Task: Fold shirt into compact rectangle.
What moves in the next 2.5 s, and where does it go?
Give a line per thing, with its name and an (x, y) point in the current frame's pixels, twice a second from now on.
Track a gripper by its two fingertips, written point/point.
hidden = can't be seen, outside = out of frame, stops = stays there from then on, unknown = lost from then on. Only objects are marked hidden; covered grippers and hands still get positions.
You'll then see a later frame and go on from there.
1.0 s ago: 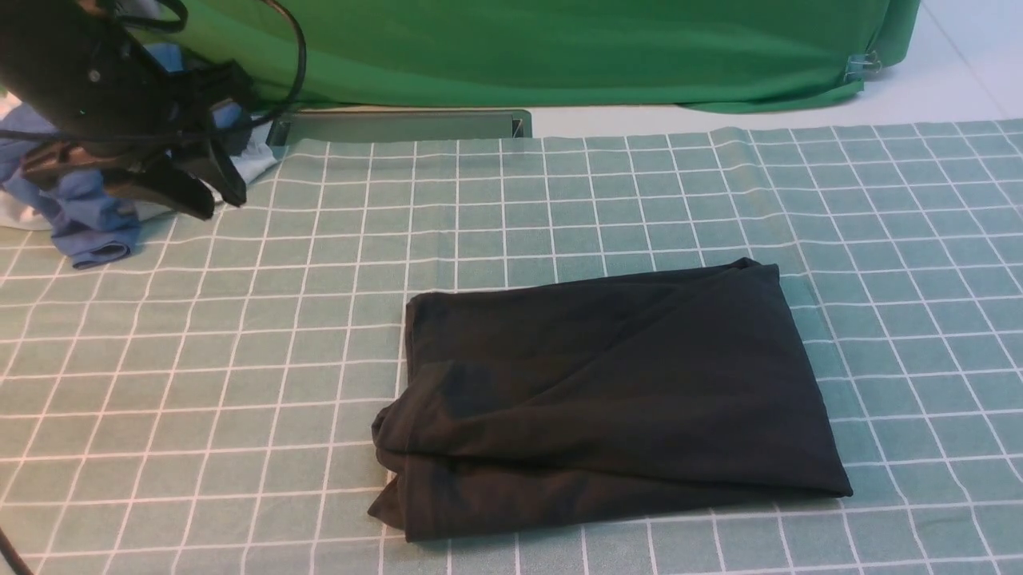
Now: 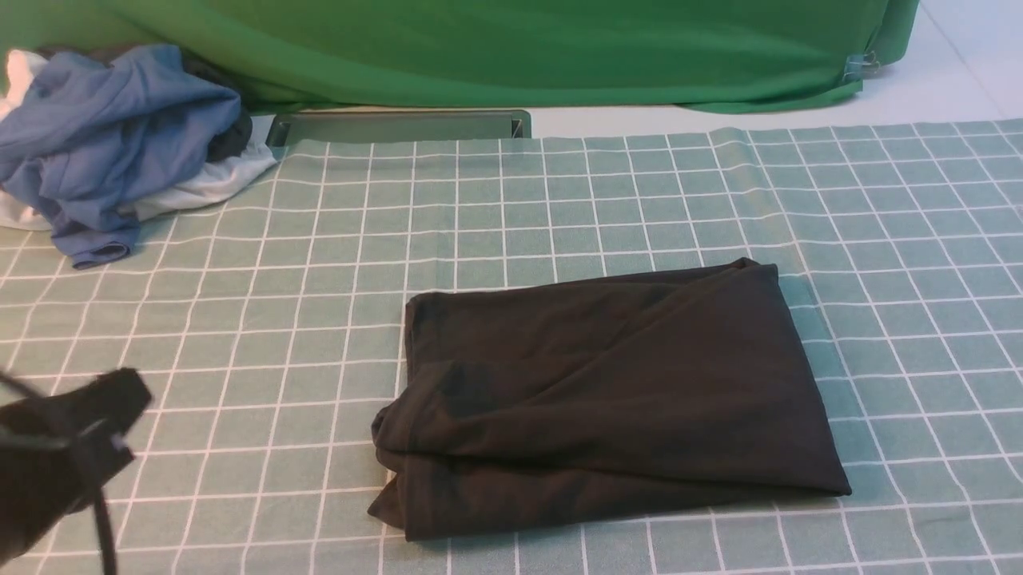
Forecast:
robot's left gripper: (139, 392)/(141, 391) (72, 405)/(75, 405) (6, 496)/(9, 495) (19, 502)/(22, 501) stops

